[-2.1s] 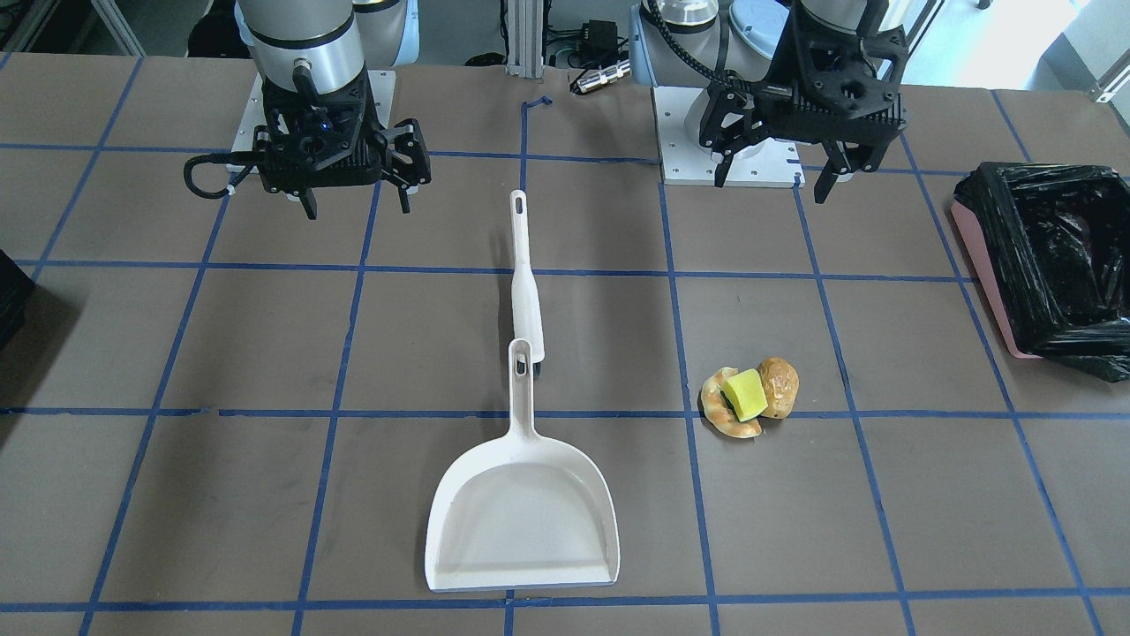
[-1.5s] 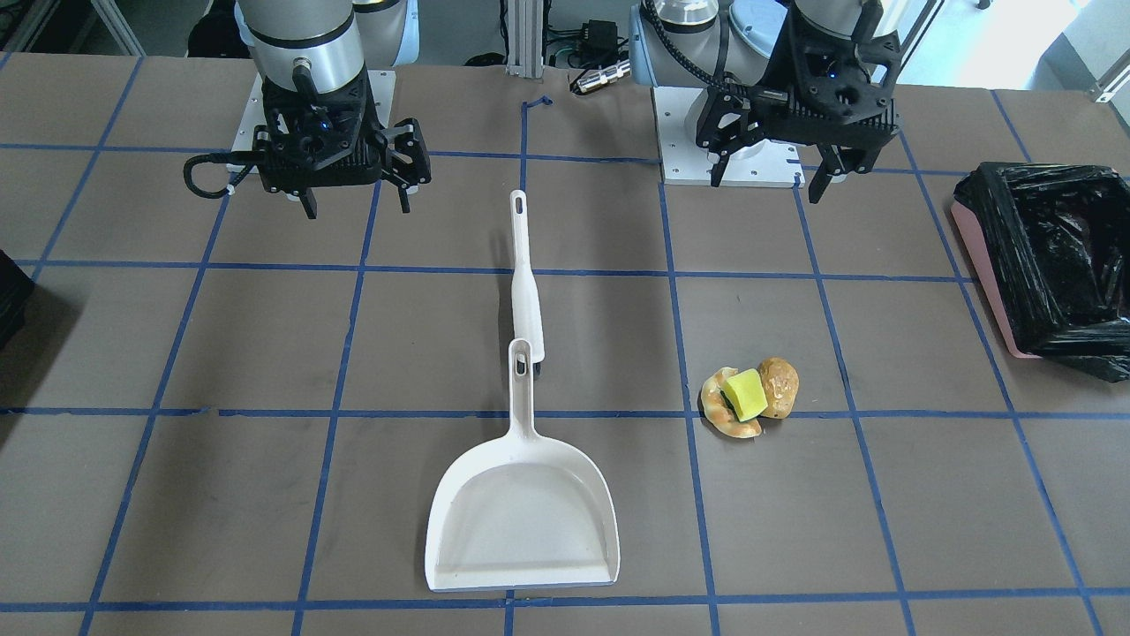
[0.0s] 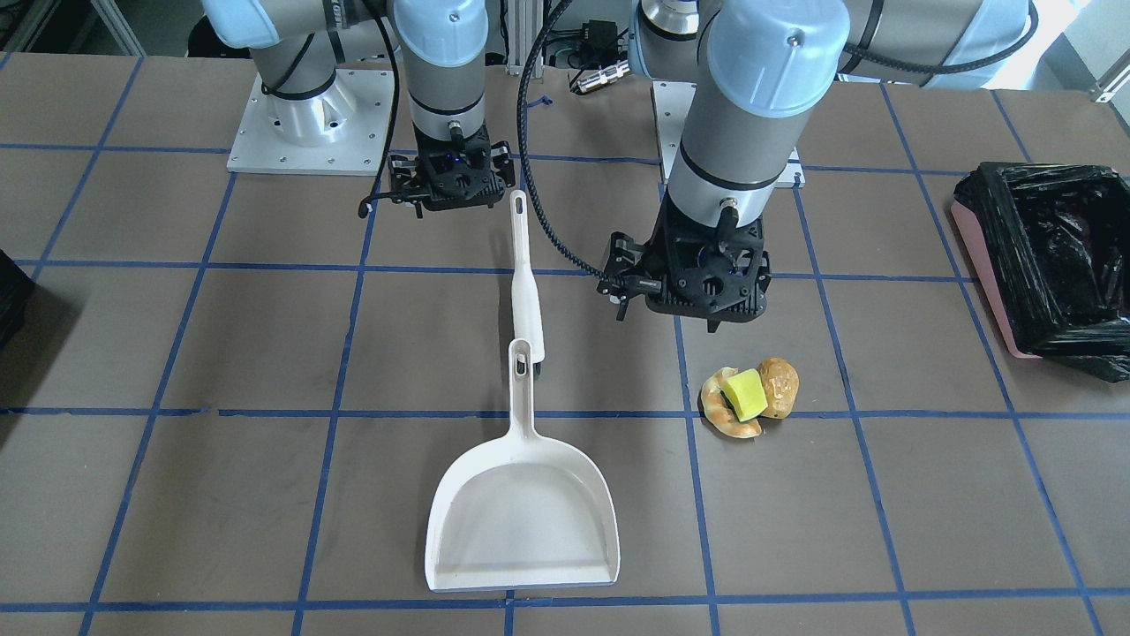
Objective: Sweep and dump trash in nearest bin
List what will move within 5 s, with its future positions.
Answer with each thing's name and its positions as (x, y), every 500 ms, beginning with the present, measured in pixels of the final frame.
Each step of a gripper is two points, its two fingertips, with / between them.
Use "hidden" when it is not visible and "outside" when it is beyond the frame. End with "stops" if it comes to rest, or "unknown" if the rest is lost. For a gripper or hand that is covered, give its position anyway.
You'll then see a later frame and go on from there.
white hand brush: (526, 286) hidden hidden hidden hidden hidden (472, 274) (455, 275) (438, 275) stops
white dustpan: (523, 498) (523, 498) (523, 498) (515, 498) (502, 499) (488, 500) (520, 502) (603, 508) (686, 513) (782, 477) (884, 425)
robot's left gripper: (683, 340)/(602, 333) (595, 373)/(520, 368) (558, 393)/(490, 381) (551, 392)/(488, 378) (543, 380)/(489, 369) (530, 376)/(496, 369) (523, 374)/(499, 369) (574, 388)/(548, 381) (730, 395)/(703, 383) (922, 365)/(897, 346) (1046, 354)/(1028, 331)
robot's right gripper: (512, 209)/(451, 217) (553, 213)/(500, 222) (546, 218)/(502, 225) (536, 221)/(504, 226) (527, 223)/(511, 225) (503, 202)/(487, 204) (478, 194)/(461, 192) (479, 199)/(463, 194) (475, 208)/(459, 203) stops

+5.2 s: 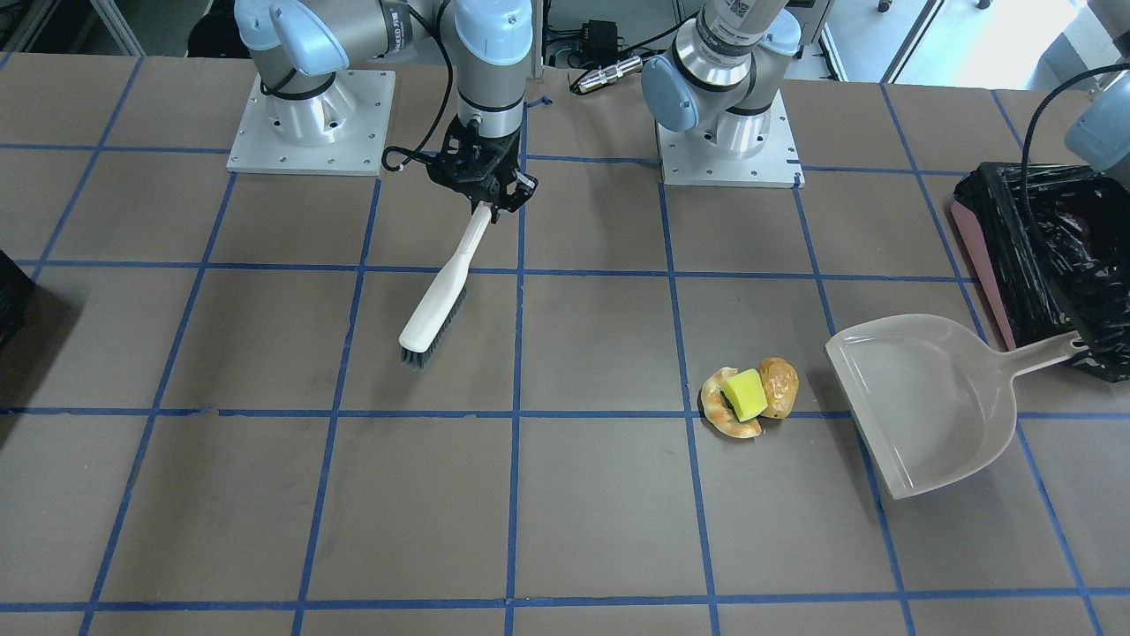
white hand brush: (441, 286) (512, 302) (590, 319) (670, 335) (697, 343) (707, 333) (704, 325) (715, 329) (749, 347) (786, 348) (822, 349)
white dustpan: (934, 399) (920, 387) (903, 382) (885, 378) (878, 386) stops
yellow sponge block: (745, 394) (745, 394) (745, 394) (745, 394) (745, 394) (745, 394) (745, 394) (753, 397) (783, 404) (834, 400) (884, 397)
brown oval bread roll: (777, 387) (777, 387) (777, 387) (777, 387) (777, 387) (777, 387) (777, 387) (782, 387) (800, 383) (833, 367) (867, 351)
curved golden pastry: (727, 405) (727, 405) (727, 405) (727, 405) (727, 405) (727, 405) (727, 405) (739, 413) (776, 428) (826, 425) (875, 421)
robot's left gripper: (1066, 360)/(1052, 337) (1047, 372)/(1039, 349) (1017, 373)/(1012, 351) (1003, 375)/(997, 352) (999, 377)/(991, 355) stops
robot's right gripper: (494, 222)/(478, 215) (566, 242)/(549, 237) (646, 263)/(629, 256) (709, 277)/(694, 270) (735, 288)/(719, 281) (743, 273)/(728, 266) (745, 266)/(730, 258) (748, 269)/(732, 264) (762, 277)/(745, 274) (779, 277)/(763, 279) (776, 279)/(761, 286)

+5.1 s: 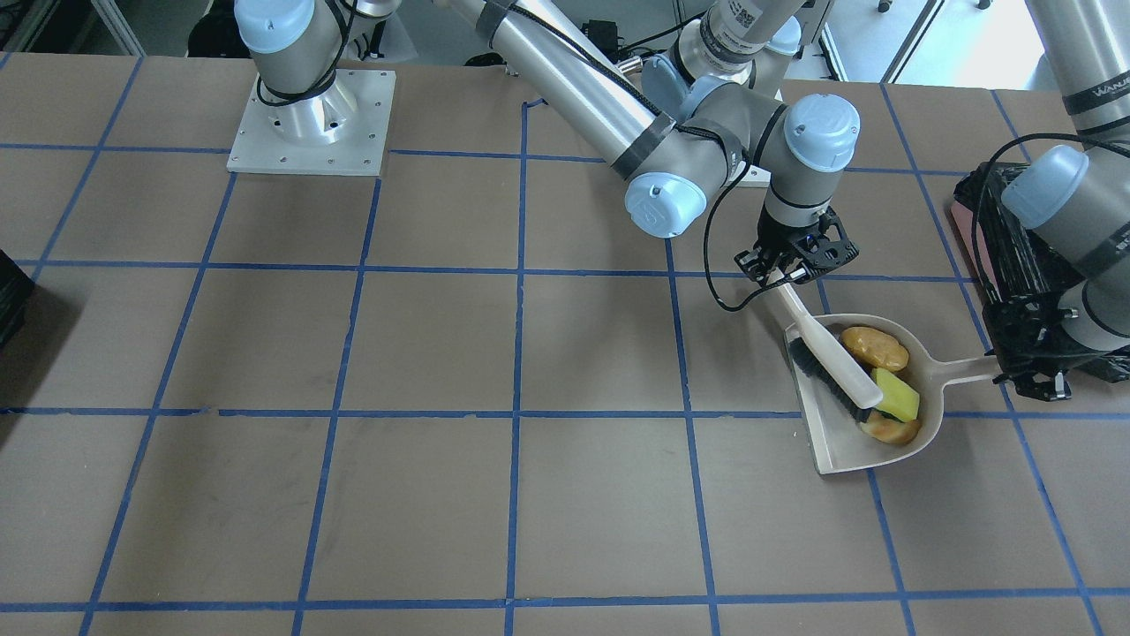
white hand brush: (830, 350) (749, 346) (667, 342) (573, 325) (538, 312) (529, 299) (523, 290) stops
white dustpan: (874, 389) (872, 393) (874, 397) (926, 388) (991, 341) (1060, 277) (1117, 225) (1121, 217) (1123, 195) (1125, 187) (1126, 182)
yellow sponge block: (895, 396) (888, 399) (885, 402) (944, 388) hidden hidden hidden hidden hidden hidden hidden
brown oval bread roll: (874, 348) (871, 353) (872, 356) (919, 341) (986, 296) (1062, 237) (1124, 189) (1120, 185) (1046, 219) hidden hidden
curved golden pastry: (886, 420) (880, 419) (877, 416) (931, 406) hidden hidden hidden hidden (1128, 214) hidden hidden
robot's left gripper: (993, 380)/(985, 358) (991, 381)/(984, 359) (991, 385)/(983, 363) (1026, 370)/(1014, 347) outside/(1124, 295) outside outside outside outside outside outside
robot's right gripper: (774, 279)/(760, 286) (756, 272)/(739, 276) (671, 259)/(654, 259) (580, 248)/(563, 247) (528, 243)/(511, 241) (528, 226)/(512, 225) (530, 219)/(514, 218) (533, 217)/(516, 216) stops

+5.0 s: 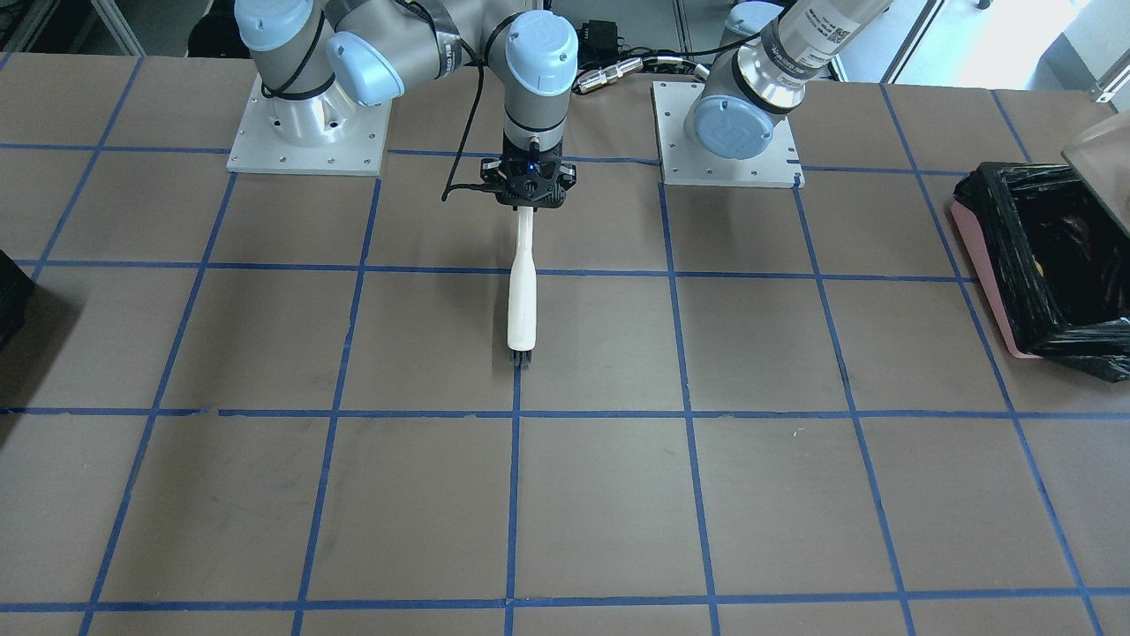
white dustpan: (1126, 180) (1126, 206) (1126, 234) (1116, 306) (1076, 412) (1039, 457) (828, 507) (737, 507) (680, 504) (624, 504) (564, 509)
robot's left gripper: outside outside outside outside outside (1079, 359)/(1046, 343) (894, 363)/(864, 352) (776, 362)/(748, 354) (745, 359)/(716, 352) (667, 364)/(639, 358) (591, 375)/(565, 370)
robot's right gripper: (533, 210)/(516, 208) (534, 210)/(518, 208) (532, 210)/(515, 208) (531, 209)/(515, 208) (537, 209)/(509, 207) (544, 210)/(502, 207) (541, 211)/(503, 208) (537, 221)/(493, 217) (498, 212)/(443, 211) (423, 199)/(360, 202) (329, 194)/(259, 201)

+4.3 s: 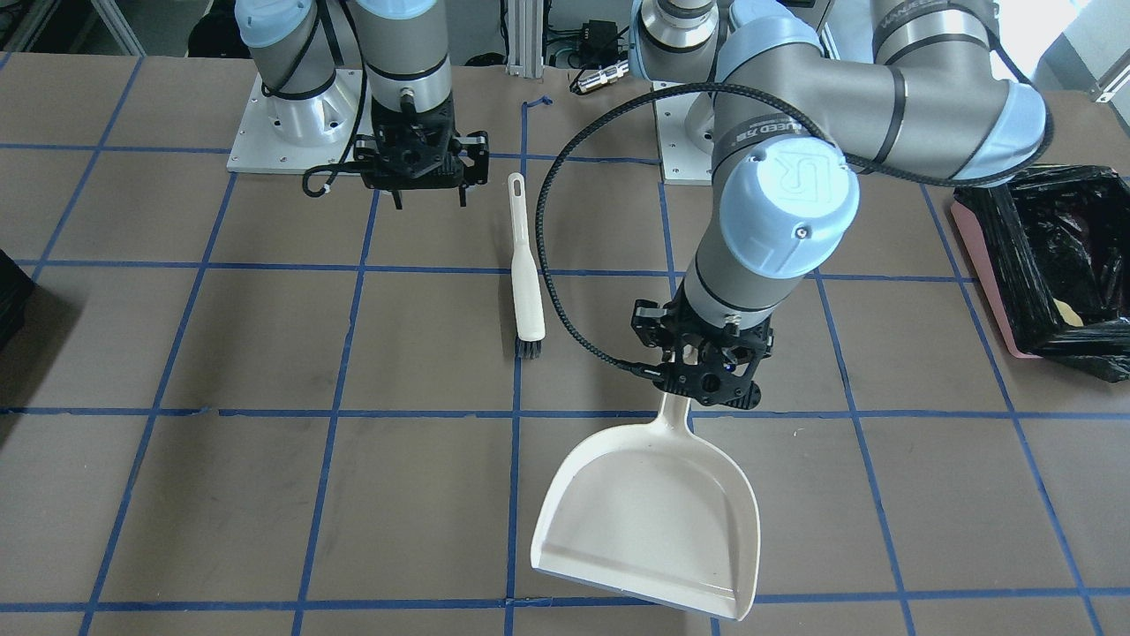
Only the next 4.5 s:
white dustpan: (652, 502) (589, 507) (549, 507) (523, 505) (497, 503) (486, 502) stops
robot's left gripper: (703, 358)/(675, 352) (621, 370)/(594, 365) (566, 385)/(541, 379) (540, 388)/(516, 383) (524, 375)/(499, 371) (538, 363)/(479, 356) (580, 366)/(506, 356) (723, 332)/(638, 317) (830, 257)/(741, 247) (829, 229)/(742, 220)
robot's right gripper: (461, 204)/(403, 205) (367, 194)/(299, 200) (302, 198)/(228, 204) (295, 207)/(218, 213) (298, 208)/(202, 215) stops

